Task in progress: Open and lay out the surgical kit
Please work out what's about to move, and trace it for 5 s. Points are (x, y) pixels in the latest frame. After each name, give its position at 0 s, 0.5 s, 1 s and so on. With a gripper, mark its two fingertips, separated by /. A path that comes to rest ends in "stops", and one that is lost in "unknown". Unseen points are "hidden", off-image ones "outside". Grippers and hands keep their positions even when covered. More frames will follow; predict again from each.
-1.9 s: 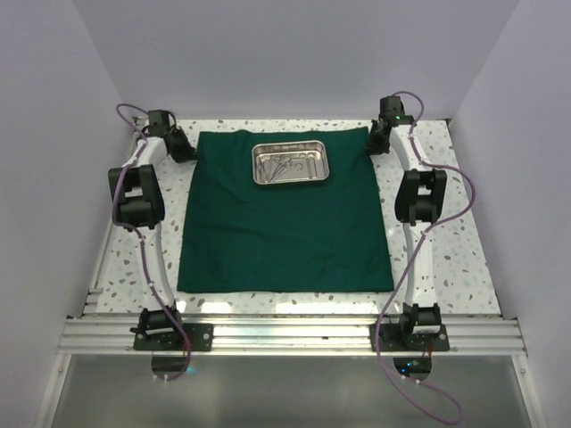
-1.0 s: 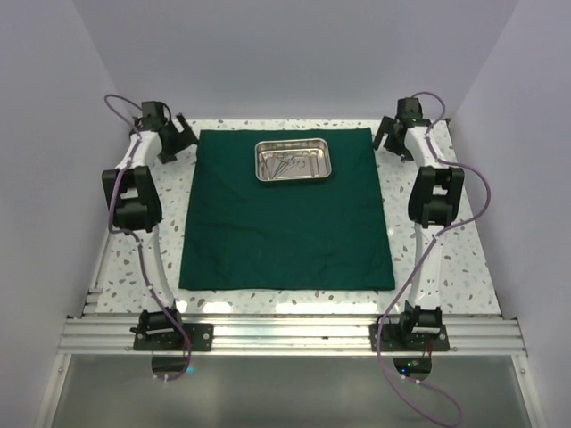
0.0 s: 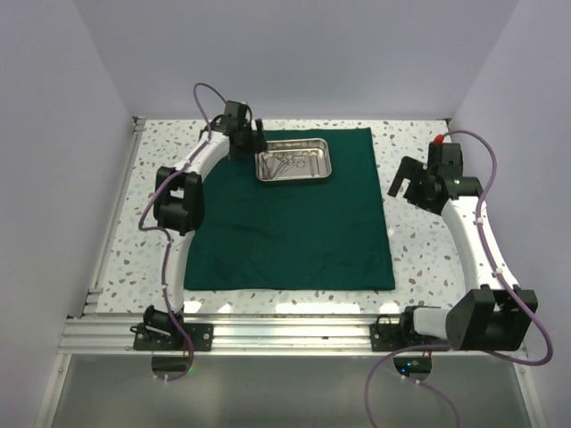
steel instrument tray: (293, 160) (284, 156) (272, 152) (255, 151) (242, 151) stops
ring-handled steel forceps: (281, 165) (273, 161) (263, 158) (249, 157) (237, 156) stops
steel surgical scissors: (289, 165) (281, 161) (271, 157) (258, 156) (246, 154) (246, 154) (247, 154) (250, 152) (252, 150) stops
thin steel clamp forceps: (296, 155) (289, 152) (278, 149) (264, 147) (252, 146) stops
steel tweezers: (264, 166) (255, 162) (244, 159) (229, 159) (217, 159) (217, 159) (217, 159) (218, 159) stops
slim steel scalpel handle: (311, 165) (302, 162) (290, 158) (275, 156) (262, 154) (262, 154) (262, 154) (265, 152) (268, 149) stops
robot's left gripper: (245, 157)/(267, 152) (256, 156)/(256, 156) (225, 148)/(225, 148) (195, 151)/(219, 145) (226, 141)/(249, 139) (233, 153)/(252, 151) (240, 149)/(246, 148) (243, 146)/(243, 146) (239, 147)/(248, 146) (247, 150)/(247, 150) (242, 151)/(242, 151)
robot's right gripper: (391, 193)/(421, 205) (389, 195)/(419, 207) (385, 197)/(415, 208) (384, 198)/(414, 209) (384, 199)/(415, 209) (385, 201)/(416, 211) (387, 206)/(419, 216) stops

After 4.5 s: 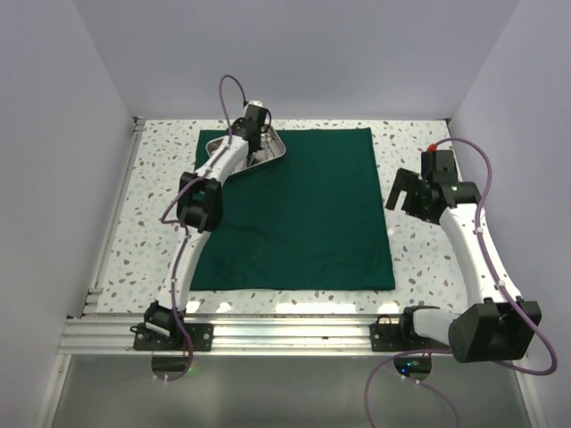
ring-handled steel forceps: (243, 155) (241, 155) (237, 155) (228, 194) (220, 229) (224, 243) (227, 255) stops
robot's left gripper: (247, 150)/(247, 150) (242, 151)/(242, 151) (241, 143)/(241, 143) (226, 141)/(226, 141) (216, 237)/(216, 237) (216, 250)/(227, 246) (218, 166)/(242, 161) (243, 139)/(261, 137) (247, 144)/(262, 144) (253, 144)/(255, 144) (251, 144)/(255, 144)
robot's right gripper: (390, 207)/(422, 217) (390, 207)/(422, 218) (389, 206)/(421, 217) (388, 204)/(420, 215) (378, 203)/(409, 213) (373, 203)/(404, 211) (373, 197)/(405, 206) stops

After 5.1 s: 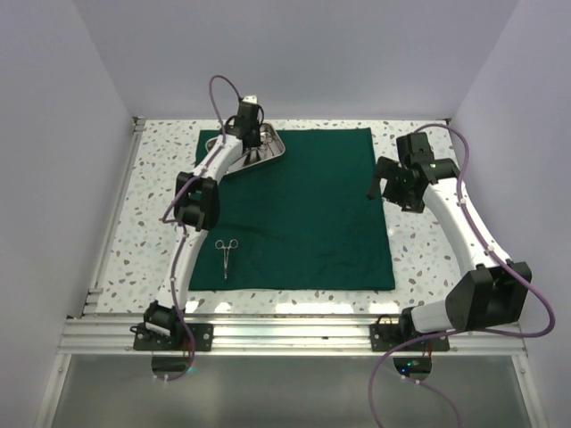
robot's left gripper: (251, 144)/(255, 144) (253, 146)/(253, 146) (249, 146)/(249, 146) (239, 119)/(239, 119) (263, 152)/(267, 151) (268, 152)/(274, 153) (267, 147)/(273, 148) (265, 138)/(273, 139) (266, 145)/(272, 146) stops

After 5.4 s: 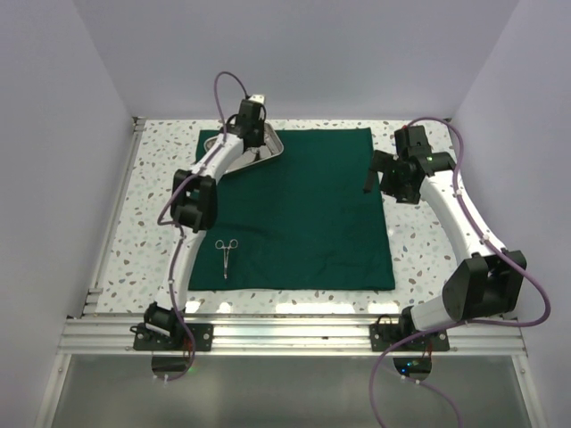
steel surgical scissors: (247, 144) (244, 143) (244, 143) (245, 143) (251, 143) (252, 144) (252, 144) (253, 144) (254, 147) (255, 150) (253, 158)
robot's left gripper: (258, 141)/(258, 141) (250, 124)/(256, 124) (232, 145)/(249, 145) (248, 144)/(258, 146) (263, 145)/(264, 145) (258, 135)/(258, 135) (248, 126)/(265, 125) (258, 144)/(273, 143) (258, 140)/(273, 140) (264, 142)/(267, 142) (262, 149)/(262, 149)
robot's right gripper: (366, 191)/(397, 200) (366, 191)/(396, 200) (366, 196)/(396, 205) (362, 195)/(391, 204) (361, 195)/(391, 204) (361, 195)/(391, 205) (361, 195)/(390, 205) (361, 195)/(391, 205) (359, 197)/(388, 206) (355, 191)/(383, 201) (353, 185)/(381, 195)

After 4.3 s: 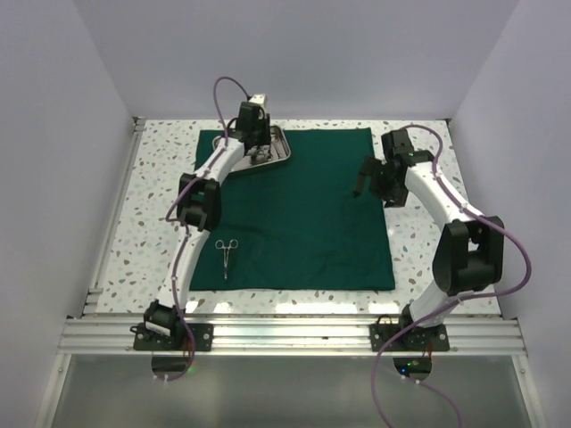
steel instrument tray: (252, 149) (247, 154) (242, 158) (238, 167) stops
steel surgical scissors: (255, 148) (254, 155) (253, 163) (252, 173) (252, 174) (252, 175) (252, 175) (251, 175) (250, 175) (247, 166) (237, 152)
thin steel clamp forceps: (252, 155) (249, 160) (246, 165) (243, 173) (243, 174) (243, 174) (243, 174) (245, 175) (248, 177) stops
slim steel scalpel handle: (277, 149) (271, 153) (265, 157) (259, 163) stops
robot's left gripper: (263, 140)/(271, 140) (263, 147)/(264, 147) (261, 156)/(261, 156) (261, 170)/(261, 170) (259, 146)/(259, 146) (243, 124)/(243, 124) (235, 177)/(255, 175) (240, 171)/(260, 170) (247, 168)/(248, 168) (247, 170)/(248, 170) (238, 130)/(238, 130)
robot's right gripper: (356, 196)/(384, 205) (353, 185)/(381, 195) (356, 185)/(384, 194) (355, 182)/(384, 191) (356, 180)/(385, 189) (357, 178)/(385, 187) (361, 175)/(390, 185) (366, 182)/(396, 192) stops

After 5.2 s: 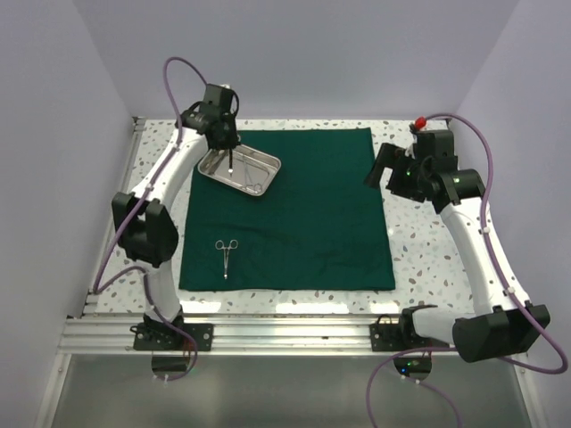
steel surgical scissors: (231, 152) (214, 221) (213, 242) (212, 259) stops
thin steel clamp forceps: (250, 177) (250, 177) (250, 177) (250, 177) (250, 177) (250, 177) (251, 175) (251, 173) (249, 171) (242, 167) (235, 163)
robot's left gripper: (232, 147)/(232, 147) (210, 230)/(210, 230) (207, 248)/(208, 248) (193, 227)/(220, 221) (221, 143)/(244, 139) (232, 155)/(252, 154) (235, 157)/(248, 156) (247, 153)/(247, 153) (248, 150)/(248, 150) (244, 116)/(244, 116) (241, 128)/(244, 128)
robot's right gripper: (366, 181)/(396, 190) (356, 177)/(385, 186) (351, 185)/(381, 192) (354, 186)/(384, 192) (357, 185)/(388, 192) (368, 183)/(400, 190) (369, 187)/(401, 194) (368, 188)/(400, 194) (368, 188)/(400, 194) (364, 172)/(396, 178) (326, 148)/(351, 154)

